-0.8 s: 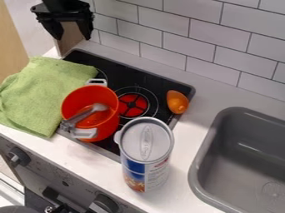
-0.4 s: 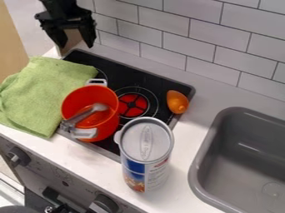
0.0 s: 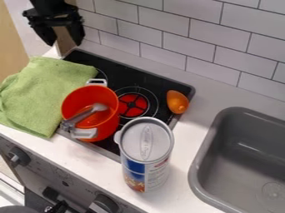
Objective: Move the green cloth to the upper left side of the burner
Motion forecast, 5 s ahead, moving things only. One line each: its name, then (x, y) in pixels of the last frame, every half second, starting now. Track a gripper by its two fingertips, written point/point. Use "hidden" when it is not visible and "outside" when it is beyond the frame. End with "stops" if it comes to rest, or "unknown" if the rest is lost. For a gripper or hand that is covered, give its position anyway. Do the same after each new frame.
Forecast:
green cloth: (43, 93) (43, 93) (44, 93) (45, 92) (45, 92) (51, 91) (61, 85) (77, 72) (91, 67) (104, 66) (116, 66)
black robot gripper: (51, 45)/(78, 45) (30, 60)/(51, 62) (35, 70)/(53, 71) (40, 80)/(56, 79) (46, 90)/(58, 88) (54, 91)/(64, 87) (65, 85)/(73, 82) (79, 72)/(89, 70) (94, 69)/(107, 65) (110, 68)/(124, 64) (125, 67)/(140, 64)

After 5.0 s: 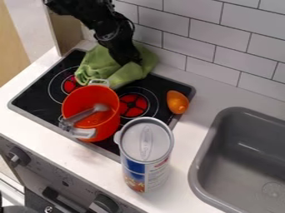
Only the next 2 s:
green cloth: (116, 66) (118, 67) (114, 66) (106, 67) (102, 68)
black robot gripper: (125, 67)/(140, 64) (126, 68)/(139, 62) (111, 47)/(126, 52) (87, 43)/(105, 50) (72, 41)/(93, 48)

